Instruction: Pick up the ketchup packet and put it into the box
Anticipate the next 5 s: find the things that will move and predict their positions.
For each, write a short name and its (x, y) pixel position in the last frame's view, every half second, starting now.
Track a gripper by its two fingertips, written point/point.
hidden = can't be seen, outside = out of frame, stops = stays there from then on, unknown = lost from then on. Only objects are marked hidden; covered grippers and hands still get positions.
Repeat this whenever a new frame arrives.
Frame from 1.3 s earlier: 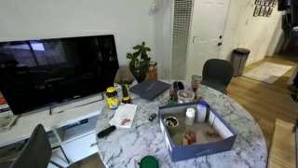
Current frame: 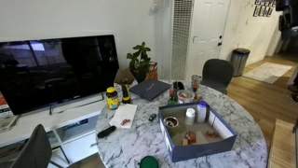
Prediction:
gripper: (285, 40)/(293, 39) (241, 49)/(250, 52) (193, 63)/(191, 74) (181, 87)/(179, 101) (179, 87)/(177, 101) (171, 90)/(164, 102) (146, 99)/(136, 110) (138, 105)/(128, 116) (134, 109)/(122, 118) (124, 118)/(114, 126) (133, 114)/(124, 122)

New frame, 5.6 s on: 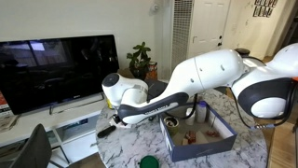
red ketchup packet: hidden hidden hidden hidden hidden hidden hidden hidden hidden (154, 89) (165, 91)
gripper: (134, 111)/(123, 121) (133, 114)/(122, 124) (133, 117)/(123, 125) (129, 122)/(122, 128) (122, 122)/(117, 126) (125, 119)/(119, 124) (123, 122)/(123, 122) (127, 111)/(127, 111) (141, 86)/(141, 87) (155, 89)/(155, 89) (173, 94)/(173, 94)

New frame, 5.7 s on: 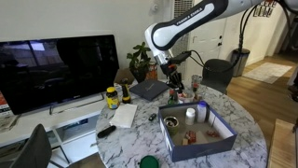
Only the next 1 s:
red ketchup packet: (182, 94) (191, 112) (179, 121)
gripper: (181, 92)/(181, 93) (191, 111)/(191, 111) (180, 119)/(180, 119)

